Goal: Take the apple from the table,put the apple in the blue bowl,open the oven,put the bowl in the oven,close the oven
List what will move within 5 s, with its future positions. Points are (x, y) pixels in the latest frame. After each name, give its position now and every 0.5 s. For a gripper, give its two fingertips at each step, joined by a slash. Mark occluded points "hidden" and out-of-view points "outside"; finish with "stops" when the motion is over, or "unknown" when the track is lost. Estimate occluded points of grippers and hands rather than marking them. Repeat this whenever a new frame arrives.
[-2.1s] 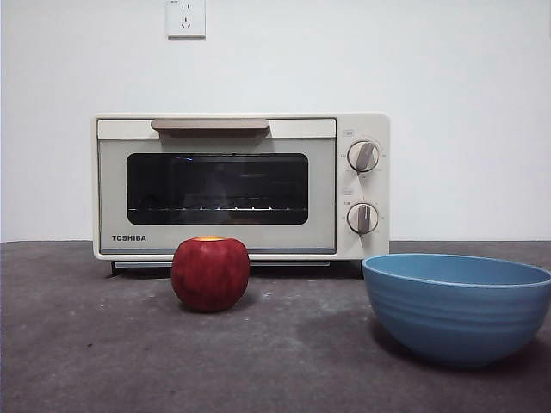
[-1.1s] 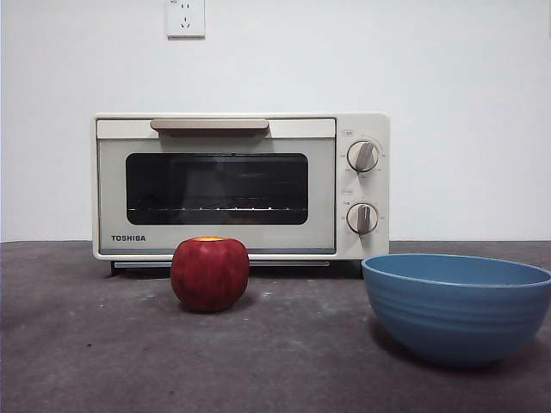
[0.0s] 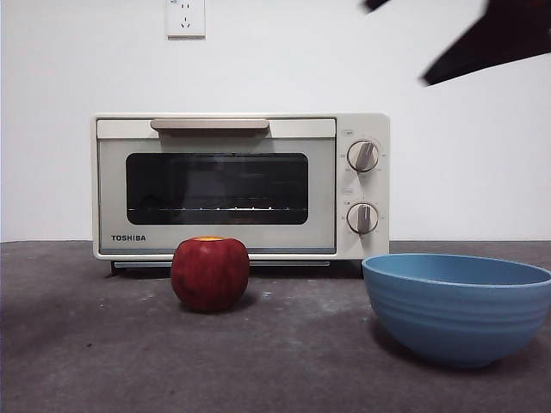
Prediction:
red apple: (210, 274) (210, 274) (210, 274) (210, 274) (233, 213) (267, 119) (407, 197) (436, 274) (439, 293) stops
left gripper: outside outside outside outside outside outside outside outside outside (89, 63)/(93, 56) (166, 79)/(170, 74)
right gripper: (365, 9)/(424, 82) (187, 142)/(262, 171) (170, 227)/(246, 232) (168, 272)/(246, 270) (195, 221)/(271, 223) (231, 126)/(305, 134) (371, 214)/(451, 196) (397, 288)/(480, 276) (397, 245)/(477, 236) (447, 121)/(504, 132) (549, 145)/(549, 155)

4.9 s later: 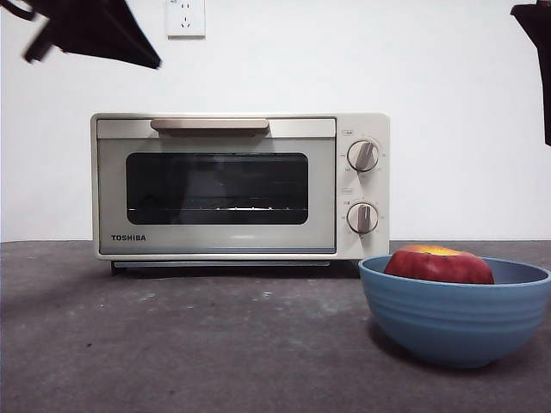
red apple: (439, 293) (439, 293) (439, 293) (439, 293) (439, 293) (439, 293) (439, 293) (403, 232) (303, 161) (260, 153) (256, 176)
blue bowl: (455, 311) (455, 311) (455, 311) (455, 311) (455, 311) (455, 311) (455, 311) (407, 248) (306, 174) (264, 163) (257, 186)
cream oven door with glass window: (217, 186) (217, 186) (217, 186) (205, 197) (191, 267) stops
left gripper: (156, 67)/(160, 62) (191, 108)/(195, 104) (207, 119)/(212, 116) (217, 158)/(223, 153) (191, 157)/(199, 153) (161, 74)/(169, 68) (56, 33)/(65, 24) (25, 25)/(34, 16) (23, 27)/(34, 18) (23, 28)/(33, 19) (20, 31)/(31, 21)
right gripper: (548, 145)/(549, 155) (549, 145)/(549, 155) (549, 144)/(549, 155) outside outside (513, 245)/(549, 252) (506, 292)/(545, 296) (463, 241)/(494, 239) (358, 169)/(371, 173) (309, 162)/(316, 169) (299, 186)/(306, 193)

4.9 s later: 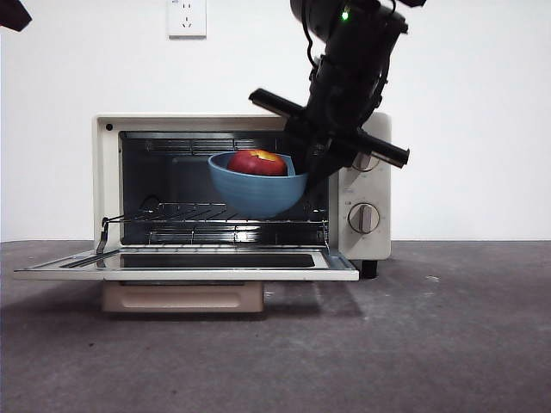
red apple: (257, 176) (255, 181) (249, 182) (248, 182) (248, 182) (248, 182) (248, 182) (250, 172) (254, 175) (255, 181) (255, 181)
cream oven door with glass window: (191, 268) (191, 268) (191, 268) (191, 268) (191, 268) (191, 268) (192, 267) (201, 223) (215, 185) stops
left gripper: (21, 30)/(31, 21) (17, 34)/(28, 24) (17, 34)/(27, 24) (11, 41)/(20, 32) (6, 140)/(13, 133) (31, 246)/(36, 240) (51, 288)/(56, 282) (88, 251)/(92, 245) (110, 185)/(113, 181) (101, 150)/(104, 146) (61, 90)/(65, 85)
right gripper: (300, 187)/(306, 194) (295, 181)/(306, 192) (285, 165)/(303, 175) (299, 123)/(322, 130) outside (455, 5)/(480, 14) outside outside outside outside outside

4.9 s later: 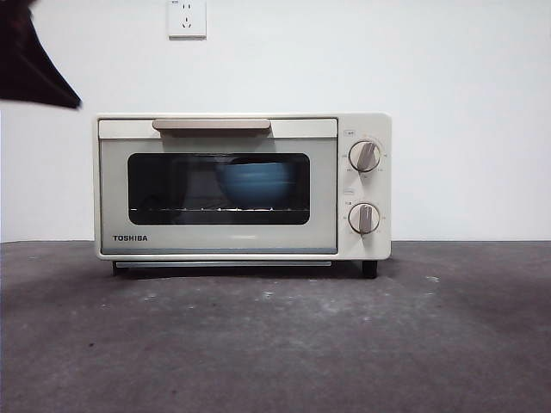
left gripper: (77, 108)/(81, 102) (21, 47)/(25, 40) outside outside outside outside outside outside outside outside outside
right gripper: outside (362, 19)/(368, 28) (368, 22)/(375, 30) (372, 23)/(379, 31) (372, 23)/(379, 31) (372, 23)/(379, 31) (372, 23)/(379, 31) (372, 22)/(379, 30) (372, 23)/(379, 31) (372, 23)/(379, 31) outside

